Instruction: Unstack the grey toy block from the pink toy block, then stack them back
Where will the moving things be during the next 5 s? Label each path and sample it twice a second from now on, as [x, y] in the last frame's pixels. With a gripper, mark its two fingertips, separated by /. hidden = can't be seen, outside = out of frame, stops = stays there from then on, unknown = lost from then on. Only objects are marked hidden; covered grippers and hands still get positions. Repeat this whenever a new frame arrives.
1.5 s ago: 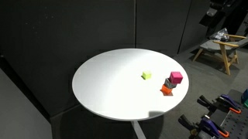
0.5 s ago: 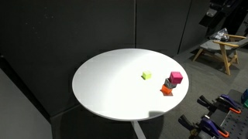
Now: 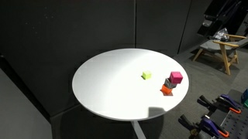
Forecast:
gripper: [209, 35]/[201, 35] [202, 36]/[192, 36] [191, 40]/[180, 42] [183, 45]/[172, 48] [183, 50]/[171, 52] [180, 55]/[169, 58] [178, 58]/[167, 60] [177, 60]/[165, 62] [178, 61]/[165, 64] [182, 66]/[168, 68] [185, 68]/[171, 70]

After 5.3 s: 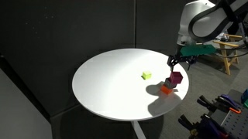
pink toy block: [176, 78] [176, 78] [176, 78] [177, 78] [179, 81] [178, 79] [174, 71] [173, 65] [172, 65] stops
grey toy block: [170, 83] [170, 83] [170, 83] [171, 83] [171, 84] [173, 85] [179, 90] stops
gripper: [186, 70]/[172, 71] [186, 72]/[172, 73] [186, 73]/[172, 75] [186, 75]/[172, 76] [183, 77]/[174, 78] [181, 75]/[172, 76] [177, 67]/[169, 68] [176, 60]/[167, 61] [176, 61]/[167, 62] [174, 62]/[166, 63] [174, 62]/[166, 63]

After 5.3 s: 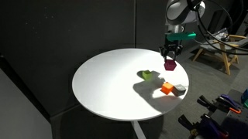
pink toy block: [170, 65] [172, 64] [175, 66] [180, 69] [185, 72] [189, 75] [192, 78] [191, 80] [188, 81] [186, 81] [185, 82]
gripper: [173, 61]/[165, 62] [175, 61]/[167, 61] [176, 62]/[169, 62] [180, 65]/[172, 66] [186, 68]/[179, 69] [191, 71]/[183, 72] [193, 73]/[185, 75] [191, 75]/[184, 77] [189, 76]/[181, 78] [187, 76]/[180, 79] [186, 77]/[179, 80]

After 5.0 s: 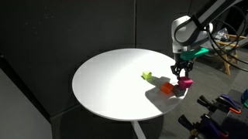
gripper: [186, 77]/[179, 80] [186, 78]/[179, 80] [185, 78]/[178, 80] [186, 77]/[177, 80] [187, 75]/[175, 79] [186, 69]/[173, 72] [186, 58]/[174, 61] [187, 49]/[174, 51] [194, 43]/[181, 44] [199, 37]/[186, 40] [200, 36]/[187, 39]

